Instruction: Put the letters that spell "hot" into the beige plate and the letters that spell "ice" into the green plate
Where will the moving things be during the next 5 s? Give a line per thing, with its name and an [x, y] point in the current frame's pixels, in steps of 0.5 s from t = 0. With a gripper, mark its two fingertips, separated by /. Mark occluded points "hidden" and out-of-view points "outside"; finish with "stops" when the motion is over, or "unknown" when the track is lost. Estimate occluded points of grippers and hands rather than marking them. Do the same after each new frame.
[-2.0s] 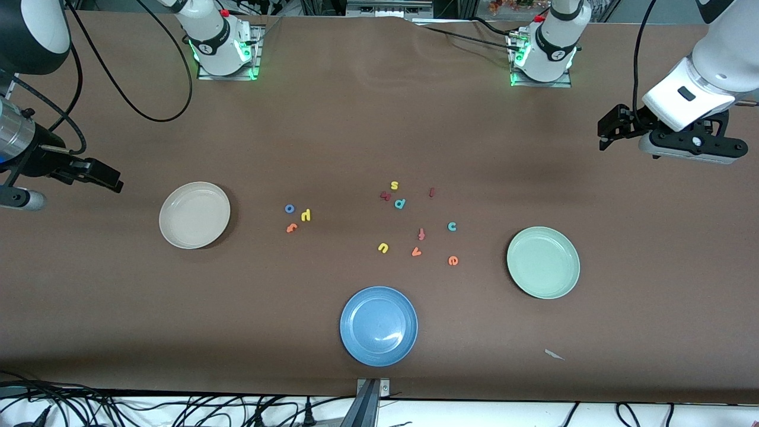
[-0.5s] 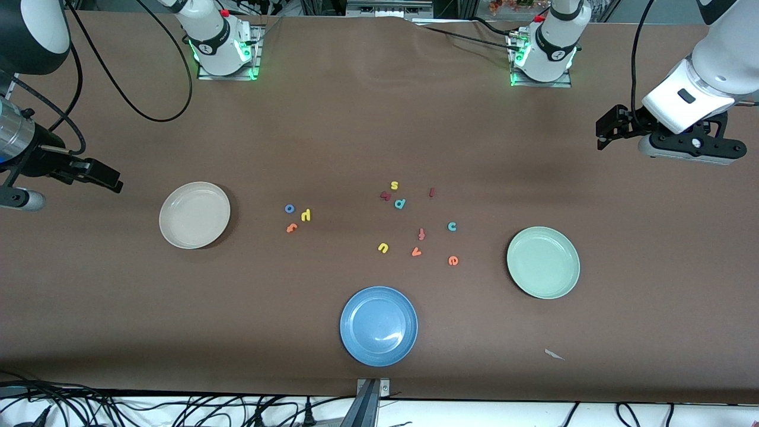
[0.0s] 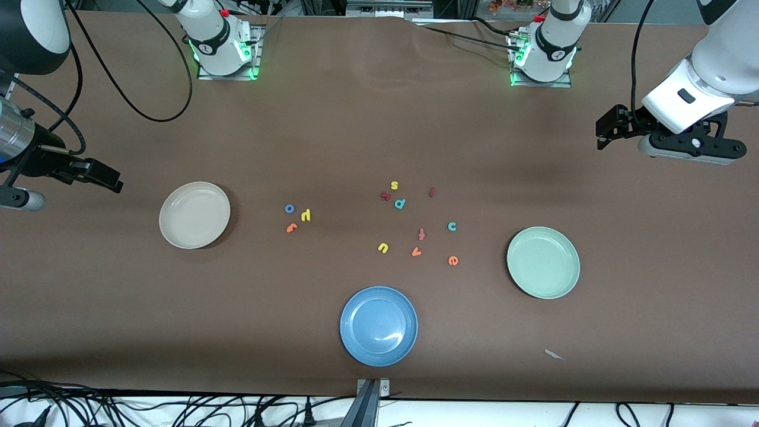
robot's left gripper: [600, 146]/[648, 152] [600, 146]/[648, 152] [600, 145]/[648, 152] [599, 145]/[648, 152] [599, 145]/[648, 152] [599, 145]/[647, 151] [599, 145]/[647, 151] [598, 144]/[646, 151] [588, 142]/[636, 150] [550, 163]/[592, 174] [489, 191]/[526, 206]
robot's right gripper: [75, 181]/[119, 189] [75, 181]/[119, 189] [75, 181]/[119, 189] [76, 180]/[119, 188] [76, 180]/[119, 188] [76, 180]/[119, 188] [76, 180]/[119, 188] [76, 180]/[119, 188] [80, 180]/[123, 188] [148, 188]/[190, 196] [216, 202]/[253, 211]

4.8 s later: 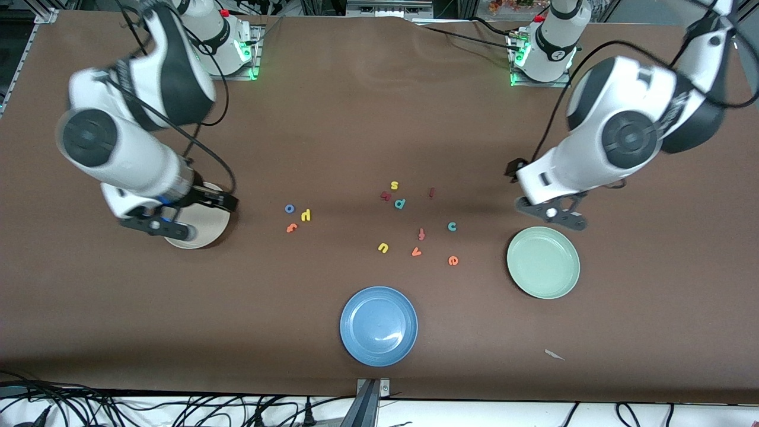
robot's left gripper: [514, 179]/[552, 193] [469, 212]/[505, 225] [454, 237]/[489, 243] [442, 247]/[474, 251] [445, 255]/[464, 255] [445, 257]/[460, 257] [447, 258]/[457, 258] [460, 263]/[470, 263] [511, 252]/[521, 251] [526, 255]/[536, 255] [502, 249]/[534, 250]
robot's right gripper: [193, 199]/[231, 208] [240, 203]/[274, 211] [265, 199]/[293, 205] [275, 200]/[300, 206] [278, 202]/[301, 207] [283, 204]/[298, 207] [287, 205]/[294, 206] [288, 205]/[293, 206] [286, 206]/[295, 207] stops

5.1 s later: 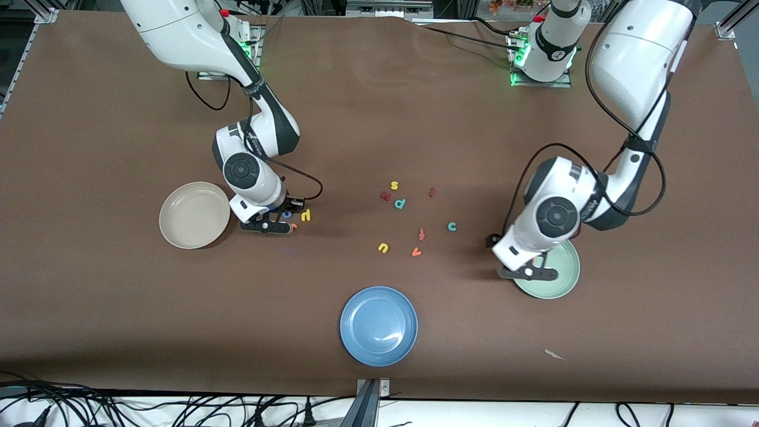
robot's left gripper: [493, 246]/[527, 248] [449, 224]/[481, 226] [439, 219]/[459, 221] [442, 221]/[458, 222] [448, 222]/[452, 223] [466, 227]/[466, 227] [440, 226]/[456, 228] [442, 230]/[464, 232] [448, 230]/[457, 230] [473, 232]/[482, 232] [533, 246]/[543, 247]
robot's right gripper: [283, 210]/[292, 211] [284, 210]/[291, 211] [280, 212]/[292, 213] [279, 213]/[291, 214] [277, 215]/[289, 216] [279, 216]/[287, 216] [262, 218]/[271, 219] [179, 208]/[190, 208] [173, 202]/[184, 202] [164, 205]/[195, 205] [212, 213]/[243, 222]

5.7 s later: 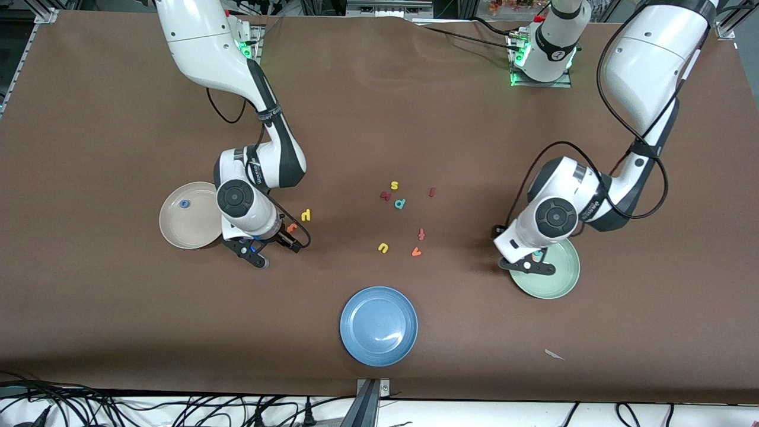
orange letter t: [292, 228] hidden hidden hidden hidden hidden hidden hidden [208, 203] stops
robot's left gripper: [501, 236]/[531, 240] [445, 200]/[476, 206] [423, 183]/[447, 189] [426, 186]/[439, 189] [428, 187]/[437, 188] [431, 191]/[434, 191] [453, 198]/[456, 199] [517, 224]/[521, 225] [544, 252]/[547, 253] [547, 271]/[551, 273] [538, 269]/[562, 277]
robot's right gripper: [271, 231]/[294, 247] [285, 227]/[305, 240] [286, 225]/[302, 235] [291, 226]/[296, 229] [265, 217]/[270, 220] [198, 203]/[204, 205] [195, 204]/[204, 206] [198, 203]/[227, 211] [273, 201]/[299, 217] [281, 208]/[309, 214] [293, 214]/[322, 210]

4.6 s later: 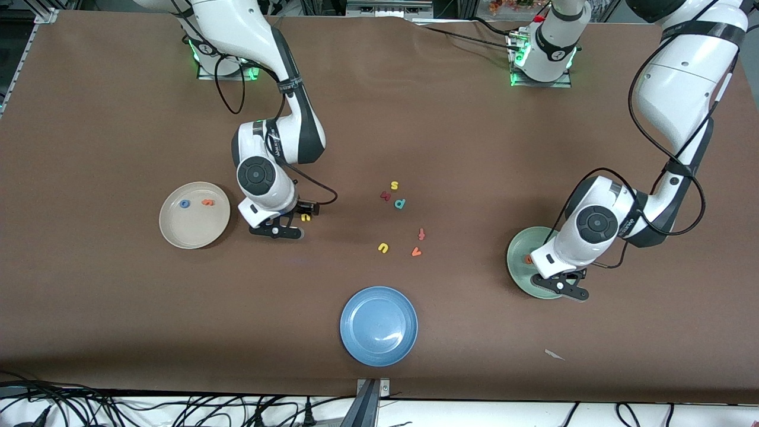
yellow letter h: [306, 215] hidden hidden hidden hidden hidden hidden hidden [198, 221] stops
robot's left gripper: [548, 273]/[552, 274] [537, 266]/[564, 274] [557, 233]/[598, 242] [583, 196]/[630, 202] [604, 176]/[653, 181] [609, 158]/[656, 163] stops
robot's right gripper: [280, 209]/[309, 213] [294, 216]/[323, 211] [296, 218]/[314, 216] [299, 218]/[312, 216] [302, 217]/[310, 216] [258, 216]/[267, 216] [180, 214]/[189, 213] [185, 218]/[198, 216] [148, 224]/[181, 221] [98, 201]/[137, 201] [74, 187]/[113, 189]

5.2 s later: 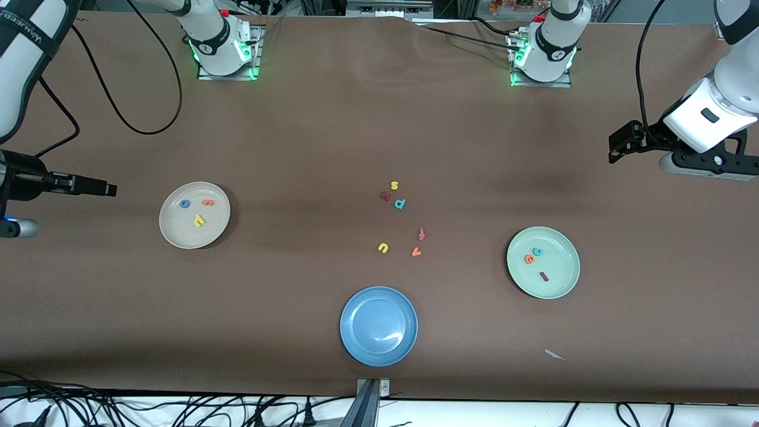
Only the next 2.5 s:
robot's right gripper: [78, 187]/[115, 191] [78, 191]/[117, 196] [46, 187]/[90, 191] [47, 174]/[92, 179] stops

